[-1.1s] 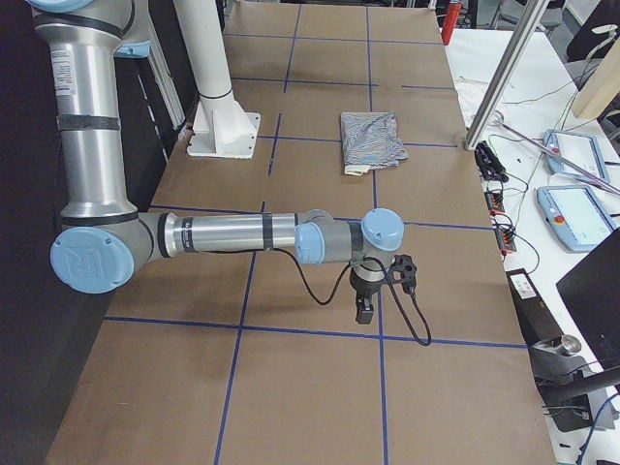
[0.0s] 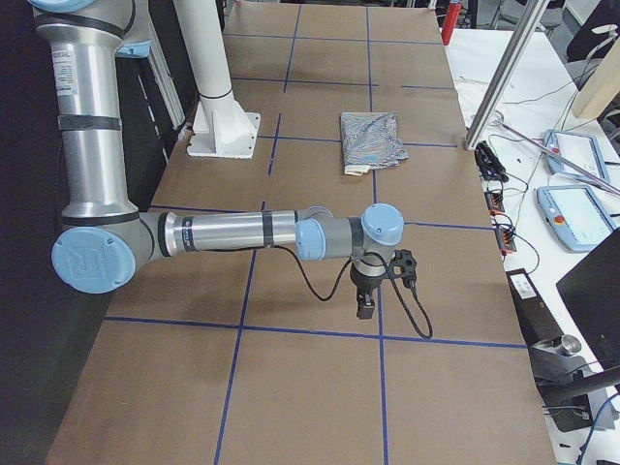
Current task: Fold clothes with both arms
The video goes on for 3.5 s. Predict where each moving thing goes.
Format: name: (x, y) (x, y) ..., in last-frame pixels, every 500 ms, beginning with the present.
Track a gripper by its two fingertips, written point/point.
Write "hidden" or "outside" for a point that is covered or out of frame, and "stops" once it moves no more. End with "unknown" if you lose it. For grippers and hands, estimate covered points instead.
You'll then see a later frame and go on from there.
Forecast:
robot's right gripper: (357, 283)/(361, 314) (359, 280)/(363, 311) (358, 274)/(362, 306) (361, 270)/(365, 301) (364, 275)/(370, 305) stops

